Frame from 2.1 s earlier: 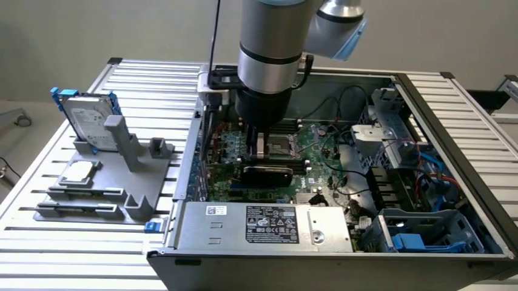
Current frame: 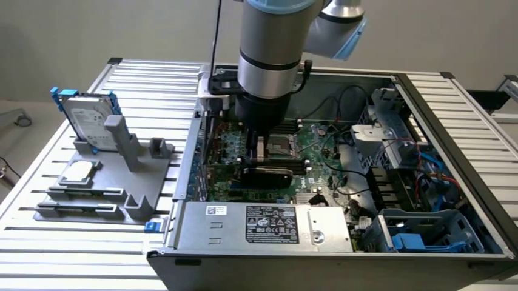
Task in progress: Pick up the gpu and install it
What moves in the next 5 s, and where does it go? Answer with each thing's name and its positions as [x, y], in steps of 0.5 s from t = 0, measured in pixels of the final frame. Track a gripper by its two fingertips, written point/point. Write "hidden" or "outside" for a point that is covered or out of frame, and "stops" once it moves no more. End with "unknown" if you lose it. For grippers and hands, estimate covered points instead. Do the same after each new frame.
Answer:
gripper: [252, 165]/[252, 165] [252, 164]/[252, 164] [252, 161]/[252, 161] [248, 160]/[248, 160] [243, 160]/[243, 160] [236, 160]/[236, 160] [231, 159]/[231, 160] [228, 159]/[228, 160] [225, 160]/[225, 160] [222, 160]/[222, 160] [219, 159]/[219, 160]

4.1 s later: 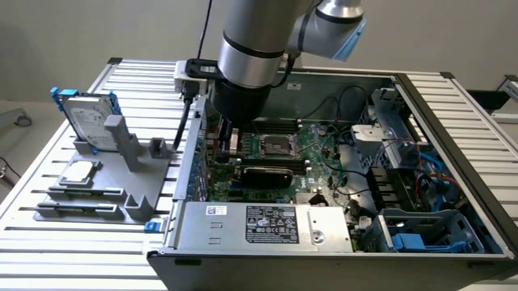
gripper: [224, 160]/[224, 160] [221, 160]/[221, 160] [218, 159]/[218, 159] [216, 158]/[216, 158] [215, 158]/[215, 158] stops

